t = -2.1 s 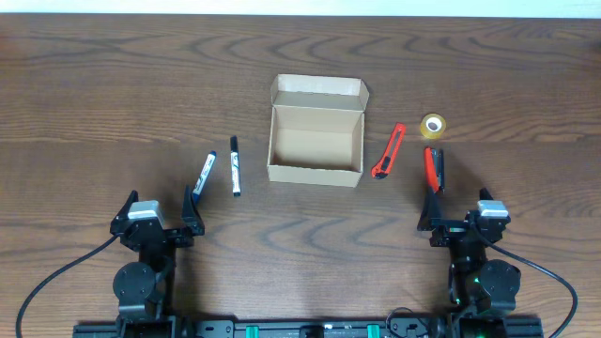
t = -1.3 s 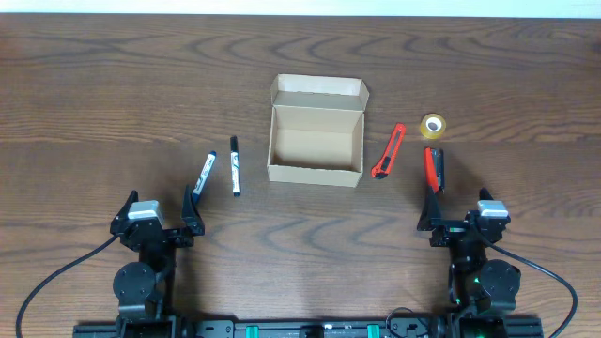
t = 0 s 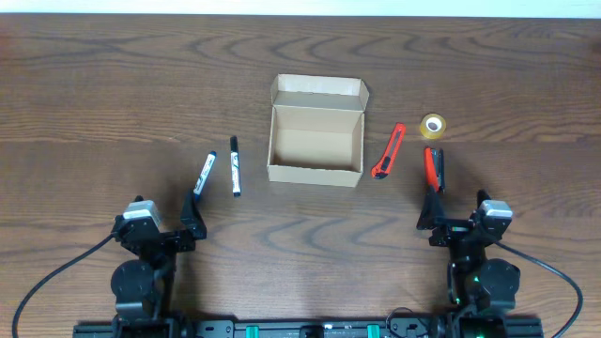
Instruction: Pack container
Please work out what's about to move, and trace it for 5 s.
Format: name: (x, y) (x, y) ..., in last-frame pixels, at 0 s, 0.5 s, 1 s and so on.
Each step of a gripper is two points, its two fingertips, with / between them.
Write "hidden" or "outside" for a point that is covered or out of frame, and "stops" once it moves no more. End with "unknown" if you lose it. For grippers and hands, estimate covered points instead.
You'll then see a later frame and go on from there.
robot's left gripper: (142, 198)/(188, 191) (138, 183)/(186, 173) (143, 176)/(190, 166) (142, 175)/(190, 166) (143, 177)/(190, 168) (143, 177)/(191, 169) (143, 178)/(191, 169) stops
robot's right gripper: (431, 187)/(478, 191) (436, 161)/(483, 167) (419, 147)/(465, 149) (421, 139)/(468, 144) (408, 141)/(458, 144) (374, 104)/(416, 122) (369, 118)/(409, 135) (384, 124)/(425, 140) (372, 148)/(411, 160) (378, 156)/(398, 162) (386, 158)/(389, 159)

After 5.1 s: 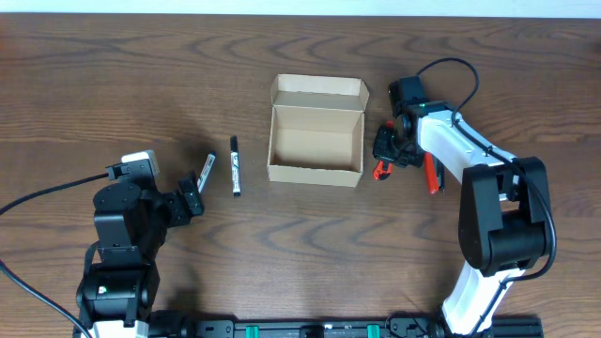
red utility knife: (386, 150) (392, 119) (369, 96) (319, 120) (313, 127) (314, 147) (314, 159) stops
robot's right gripper: (386, 158)/(389, 159) (389, 146)/(391, 147) (368, 104)/(371, 103) (325, 119)/(327, 116) (326, 136)/(327, 133) (325, 154)/(326, 152) (322, 164)/(324, 156) (319, 140)/(323, 130) (418, 47)/(440, 47) (454, 121)/(471, 131) (445, 134)/(461, 143)

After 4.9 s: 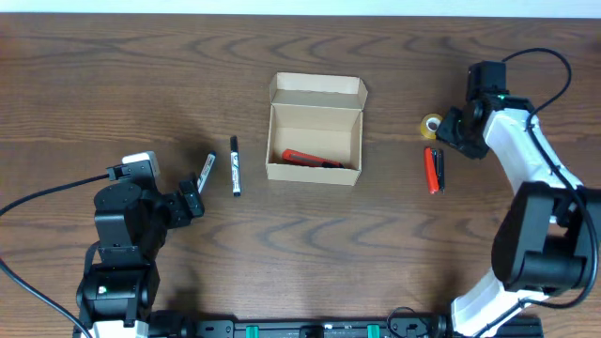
yellow tape roll: (433, 126) (433, 126) (433, 126) (432, 125) (431, 127) (433, 128) (432, 127) (432, 126) (434, 127) (427, 117) (346, 109)
robot's right gripper: (446, 136)/(462, 145) (442, 131)/(459, 140) (435, 138)/(452, 147) (438, 120)/(456, 130) (434, 128)/(452, 137) (439, 129)/(445, 132) (438, 128)/(446, 132) (437, 127)/(449, 133) (442, 129)/(442, 129) (436, 118)/(436, 118) (352, 102)/(352, 102)

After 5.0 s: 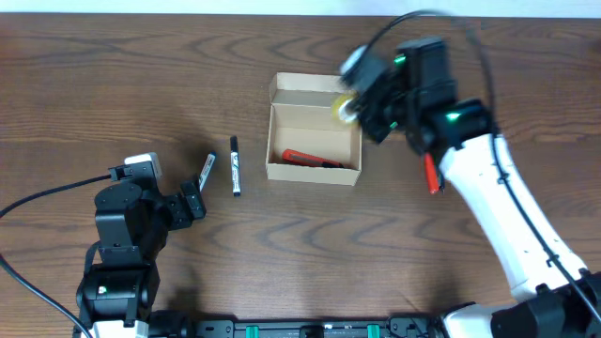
yellow tape roll: (346, 109) (318, 131) (314, 144) (311, 149) (310, 144) stops
robot's right gripper: (352, 102)/(352, 102) (323, 125)/(323, 125) (316, 134)/(316, 134) (309, 146)/(313, 136) (320, 84)/(337, 65) (457, 65)/(487, 71) (443, 135)/(472, 143) (420, 161)/(461, 170) (410, 165)/(448, 172) (417, 153)/(442, 158) (415, 158)/(448, 165)

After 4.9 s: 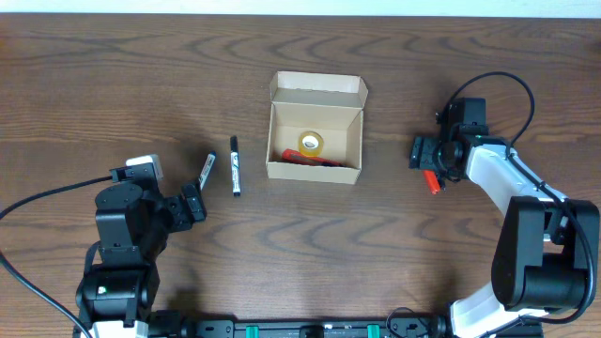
red and black stapler: (433, 170) (433, 170) (431, 170) (430, 168) (396, 154) (361, 140) (327, 126) (314, 132) (314, 147) stops
robot's left gripper: (149, 189)/(196, 180) (149, 189)/(196, 180) (149, 189)/(196, 180) (149, 189)/(196, 180) (149, 189)/(196, 181) (149, 189)/(195, 181) (149, 189)/(196, 181) (149, 189)/(196, 181) (149, 189)/(196, 181) (149, 188)/(196, 182) (158, 200)/(202, 190)
robot's right gripper: (413, 156)/(447, 162) (417, 162)/(450, 168) (427, 164)/(437, 166) (428, 162)/(432, 163) (398, 82)/(402, 81) (337, 105)/(338, 101) (315, 127)/(316, 123) (304, 135)/(305, 130) (304, 151)/(306, 142) (302, 141)/(310, 118) (402, 33)/(447, 11)

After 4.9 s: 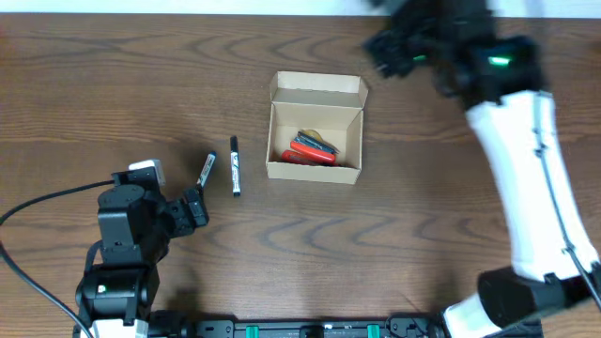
robot's left gripper: (154, 197)/(199, 187) (156, 161)/(202, 151) (158, 187)/(204, 182) (166, 164)/(209, 170) (178, 169)/(219, 178) (187, 169)/(224, 177) (183, 177)/(222, 183) (181, 179)/(221, 184) (184, 185)/(223, 190) (195, 187)/(212, 189) (204, 194)/(206, 194)
robot's right gripper: (366, 43)/(404, 10) (465, 56)/(509, 55) (496, 80)/(544, 93) (500, 84)/(546, 100) (499, 84)/(545, 101) (497, 90)/(543, 106) (497, 90)/(543, 105) (496, 94)/(542, 108) stops

